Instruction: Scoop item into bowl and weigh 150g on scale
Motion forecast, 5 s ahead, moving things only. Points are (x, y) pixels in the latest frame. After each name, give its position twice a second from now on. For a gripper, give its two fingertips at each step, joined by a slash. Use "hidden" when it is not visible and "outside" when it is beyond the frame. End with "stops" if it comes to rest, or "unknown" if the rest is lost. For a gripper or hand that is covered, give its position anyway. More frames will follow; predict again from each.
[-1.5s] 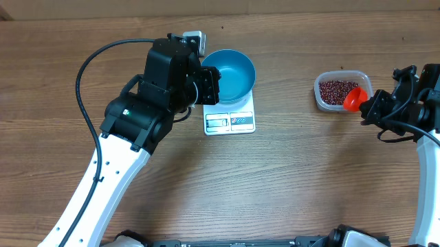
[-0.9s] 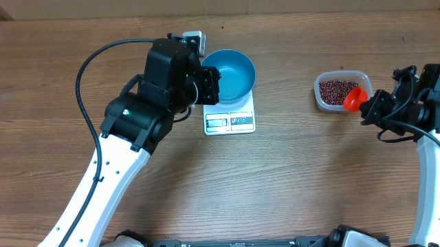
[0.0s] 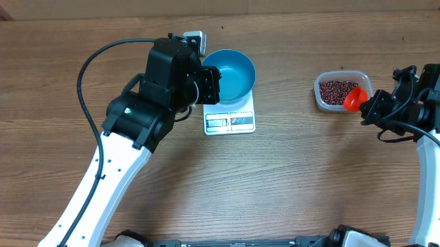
robot's left gripper: (218, 75)/(218, 75) (220, 76)/(220, 76) (220, 77)/(220, 77) (220, 77)/(220, 77) (219, 78)/(220, 78) (219, 78)/(220, 78) (219, 78)/(220, 78) (220, 79)/(220, 79) (221, 80)/(221, 80) (223, 83)/(223, 83) (218, 80)/(218, 80)

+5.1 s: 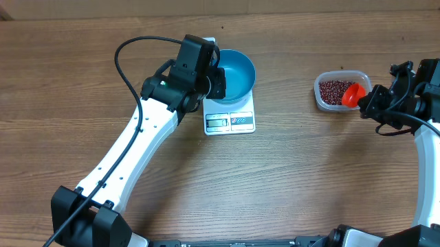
robot's left gripper: (217, 80)/(217, 80) (206, 81)/(223, 81) (200, 79)/(229, 83) stops

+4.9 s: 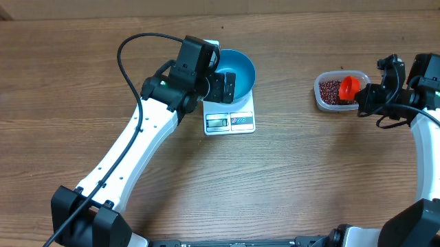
red measuring scoop: (351, 89) (349, 89) (351, 89) (353, 91) (354, 92) (350, 94) (344, 96) (344, 95) (350, 94) (351, 90) (345, 82)
robot's left gripper: (197, 80)/(232, 84) (197, 80)/(232, 84) (197, 81)/(231, 86) (197, 80)/(232, 85) (195, 79)/(229, 83) (183, 72)/(218, 75) (175, 70)/(209, 71) stops
robot's right gripper: (357, 97)/(357, 97) (355, 97)/(355, 97) (357, 97)/(357, 97) (358, 95)/(358, 95) (361, 98)/(361, 98) (351, 103)/(351, 103) (344, 105)/(344, 105) (336, 106)/(336, 106) (360, 106)/(360, 106) (359, 103)/(359, 103) (356, 97)/(356, 97)

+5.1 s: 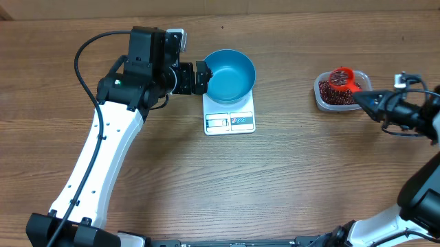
red measuring scoop: (344, 80) (294, 76) (253, 72) (237, 73) (236, 66) (239, 64) (239, 62) (237, 58) (233, 60) (232, 61) (249, 55)
robot's left gripper: (176, 73)/(210, 74) (176, 76)/(209, 77) (176, 78)/(209, 78) (176, 78)/(209, 79) (175, 78)/(209, 79) (177, 84)/(210, 89) (182, 107)/(211, 126) (167, 108)/(201, 122) (165, 109)/(200, 122) (164, 109)/(199, 122) (165, 105)/(200, 118)
robot's right gripper: (351, 96)/(351, 96) (305, 91)/(305, 91) (265, 83)/(265, 83) (250, 85)/(250, 85) (244, 78)/(244, 78) (244, 80)/(244, 80) (246, 79)/(246, 79) (244, 74)/(245, 74) (242, 75)/(242, 75) (240, 76)/(240, 76) (256, 68)/(256, 68)

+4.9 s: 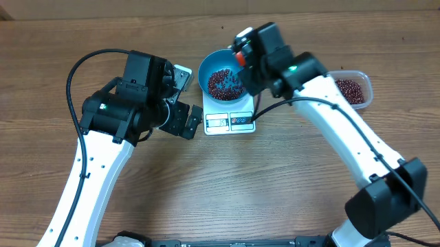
red measuring scoop: (243, 58) (274, 40) (317, 45) (356, 59) (356, 84) (353, 90) (345, 92) (342, 94) (343, 93) (342, 87) (341, 81)
robot's left gripper: (165, 105)/(200, 119) (173, 103)/(206, 120) (174, 100)/(207, 117) stops
robot's right gripper: (251, 71)/(251, 71) (282, 58)/(282, 58) (322, 62)/(322, 62) (363, 74)/(363, 74) (362, 93)/(362, 93) (355, 98)/(355, 98) (342, 99)/(342, 99) (347, 102)/(347, 102) (355, 106)/(355, 106) (368, 102)/(368, 102) (358, 98)/(358, 98)

